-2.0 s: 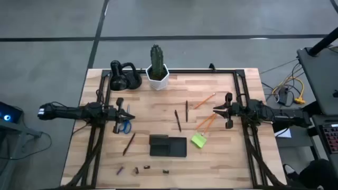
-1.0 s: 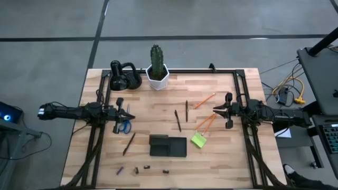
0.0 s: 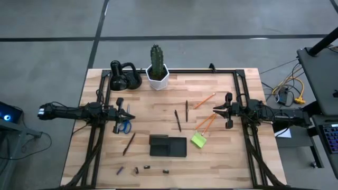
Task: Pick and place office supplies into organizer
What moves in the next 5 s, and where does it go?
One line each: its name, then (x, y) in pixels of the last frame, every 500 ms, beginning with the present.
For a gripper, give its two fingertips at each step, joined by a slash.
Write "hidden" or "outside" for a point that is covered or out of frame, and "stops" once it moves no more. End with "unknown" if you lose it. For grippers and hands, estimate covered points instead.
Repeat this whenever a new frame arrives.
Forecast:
robot's right gripper: (212, 110)/(212, 109) (212, 110)/(212, 109) (212, 110)/(212, 109) (212, 110)/(212, 109) (212, 110)/(212, 109) (212, 110)/(212, 109) (212, 110)/(212, 109) (212, 110)/(212, 109) (212, 110)/(212, 109) (212, 110)/(212, 108) (220, 103)/(220, 101)

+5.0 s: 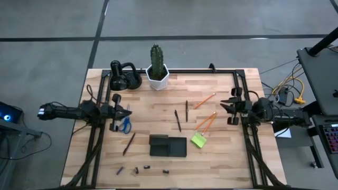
robot's left gripper: (132, 113)/(132, 113) (131, 106)/(131, 107) (136, 105)/(136, 111) (137, 106)/(137, 113) (140, 108)/(139, 114) stops
robot's right gripper: (220, 103)/(220, 101) (221, 102)/(222, 100) (212, 105)/(212, 99) (203, 111)/(203, 105) (195, 119)/(197, 114) (199, 130)/(202, 125) (200, 141)/(203, 136) (193, 148)/(197, 143) (195, 149)/(198, 144) stops

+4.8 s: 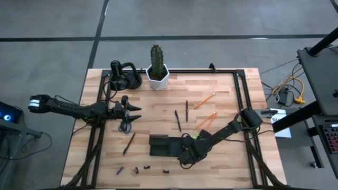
green sticky note pad: (199, 140) (199, 140) (199, 140) (199, 140) (197, 141) (192, 143) (184, 145) (178, 145) stops
robot's right gripper: (196, 147)/(199, 142) (196, 147)/(199, 142) (197, 145)/(198, 143) (199, 144)/(199, 144) (200, 146)/(200, 146) (191, 150)/(191, 150) (186, 153)/(186, 153) (179, 150)/(179, 150) stops

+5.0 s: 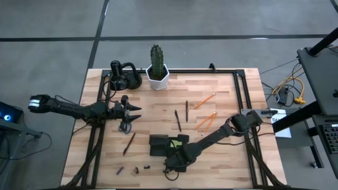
robot's right gripper: (179, 151)/(179, 151) (178, 153)/(178, 153) (178, 153)/(178, 153) (178, 153)/(178, 152) (177, 156)/(178, 151) (176, 160)/(176, 155) (168, 171)/(168, 165) (167, 170)/(167, 164) (164, 172)/(164, 164) (165, 173)/(166, 165) (166, 173)/(166, 167)

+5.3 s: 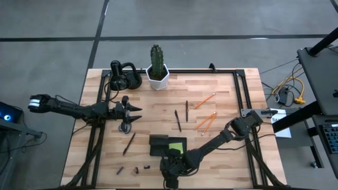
robot's right gripper: (166, 173)/(167, 167) (165, 173)/(166, 167) (165, 172)/(166, 170) (166, 171)/(166, 171) (161, 172)/(161, 172) (162, 160)/(162, 160) (163, 149)/(163, 149) (162, 150)/(162, 150) stops

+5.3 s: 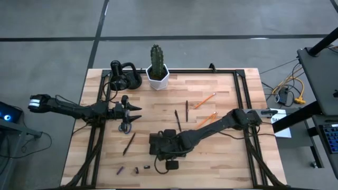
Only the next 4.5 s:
robot's left gripper: (141, 109)/(141, 115) (141, 109)/(141, 115) (141, 109)/(141, 115) (141, 109)/(141, 115) (141, 109)/(141, 115) (142, 109)/(142, 115) (144, 112)/(144, 117) (146, 115)/(146, 121) (149, 118)/(147, 124) (141, 116)/(140, 123)
robot's right gripper: (165, 153)/(165, 149) (181, 146)/(181, 143) (187, 126)/(188, 123) (193, 107)/(195, 105) (196, 115)/(197, 111) (200, 122)/(200, 119) (199, 120)/(199, 117) (196, 118)/(196, 116) (194, 117)/(194, 115) (202, 121)/(202, 118)

